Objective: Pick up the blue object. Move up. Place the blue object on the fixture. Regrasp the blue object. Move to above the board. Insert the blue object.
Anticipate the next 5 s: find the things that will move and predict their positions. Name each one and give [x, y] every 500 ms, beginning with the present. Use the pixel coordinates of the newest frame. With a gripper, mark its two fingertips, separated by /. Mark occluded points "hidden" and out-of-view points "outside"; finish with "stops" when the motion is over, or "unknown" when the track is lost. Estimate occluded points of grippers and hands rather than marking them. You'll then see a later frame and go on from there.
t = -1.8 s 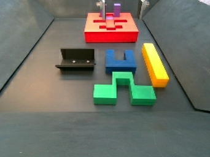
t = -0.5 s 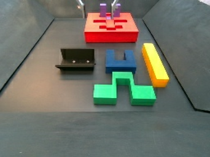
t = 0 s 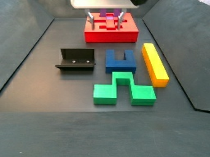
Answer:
gripper: [93, 28]/[116, 29] [100, 35]/[123, 36] [98, 41]/[121, 41] [99, 45]/[122, 44] [99, 47]/[122, 46] [96, 49]/[118, 49] [97, 52]/[119, 51] [102, 52]/[123, 52] [101, 54]/[123, 53] [102, 55]/[123, 55] [102, 57]/[123, 57]

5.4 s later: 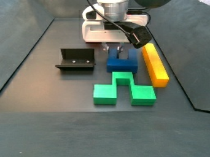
blue U-shaped block: [122, 61] [123, 61] [123, 60] [123, 58] [119, 49] [111, 43] [95, 36] [85, 33] [78, 33] [72, 33] [70, 38]
gripper: [107, 56]/[117, 57] [108, 56]/[117, 56] [108, 54]/[118, 55] [108, 53]/[117, 53] [108, 44]/[118, 44] [97, 35]/[108, 38] [79, 27]/[91, 31] [64, 15]/[78, 19] [57, 14]/[72, 16] [53, 20]/[66, 21] [52, 26]/[64, 27]

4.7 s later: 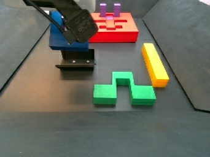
blue U-shaped block: [69, 32] [70, 41] [73, 48] [73, 50] [71, 49] [72, 51] stops
gripper: [51, 21]/[64, 22] [54, 30]/[65, 31] [58, 35]/[69, 37] [56, 39]/[67, 40] [53, 39]/[65, 39] [55, 40]/[66, 40] [57, 41]/[68, 42] [49, 38]/[74, 41] [46, 28]/[72, 32] [49, 26]/[73, 26] [55, 25]/[78, 21]

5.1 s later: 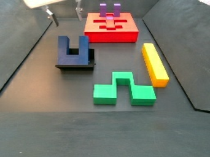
gripper: [56, 25]/[78, 20] [66, 22]/[87, 14] [73, 19]/[92, 10] [67, 18]/[88, 12] [52, 18]/[74, 19] [51, 34]/[73, 33] [51, 42]/[74, 40] [53, 46]/[76, 44] [52, 46]/[75, 44] [53, 47]/[75, 44] [55, 47]/[77, 44]

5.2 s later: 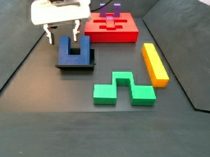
blue U-shaped block: [74, 51] [74, 51] [74, 51] [74, 51] [75, 51] [76, 51] [76, 50] [77, 50] [77, 50] [70, 32] hidden
gripper: [53, 44]/[75, 41] [52, 44]/[74, 42] [53, 45]/[74, 42] [52, 42]/[75, 40] [53, 41]/[76, 39] [53, 43]/[76, 42] [60, 43]/[71, 42] [60, 42]/[71, 41] [61, 42]/[72, 42] [54, 26]/[65, 26] outside

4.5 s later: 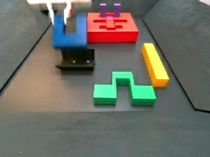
blue U-shaped block: [70, 32] hidden hidden hidden hidden hidden hidden hidden hidden [98, 1] [106, 3]
gripper: [54, 26]/[65, 26] outside outside outside outside outside outside outside outside outside outside

